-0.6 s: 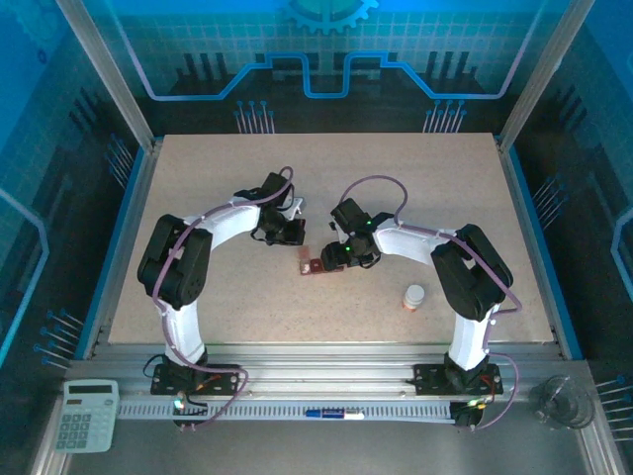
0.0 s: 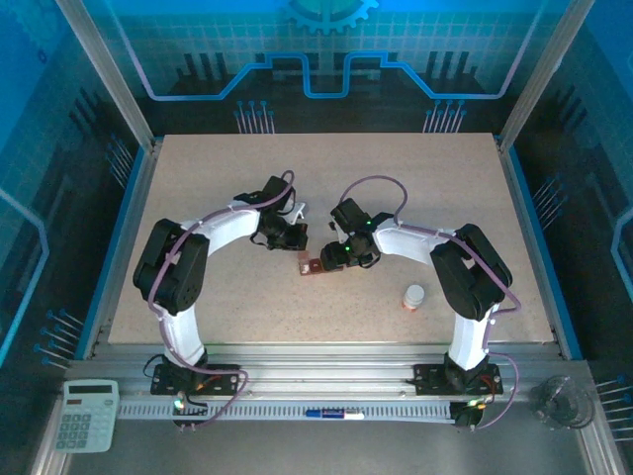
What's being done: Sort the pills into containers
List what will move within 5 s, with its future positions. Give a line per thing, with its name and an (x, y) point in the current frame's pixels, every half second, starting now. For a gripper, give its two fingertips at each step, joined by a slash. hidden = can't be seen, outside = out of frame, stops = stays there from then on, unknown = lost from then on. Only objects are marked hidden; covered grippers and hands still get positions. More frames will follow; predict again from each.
robot's left gripper: (304, 249)/(304, 249) (305, 260)/(306, 260) (304, 266)/(304, 267) (304, 270)/(304, 270) (304, 272)/(304, 272) (303, 272)/(304, 272) (303, 273)/(304, 273) (305, 272)/(305, 272) (307, 232)/(309, 232) (244, 185)/(279, 193) (207, 211)/(243, 215)
robot's right gripper: (328, 265)/(349, 260) (328, 265)/(349, 260) (327, 264)/(348, 260) (327, 265)/(348, 260) (327, 265)/(347, 260) (326, 264)/(346, 260) (326, 264)/(346, 260) (326, 264)/(346, 260) (330, 249)/(352, 247) (379, 191)/(411, 195) (430, 210)/(464, 219)

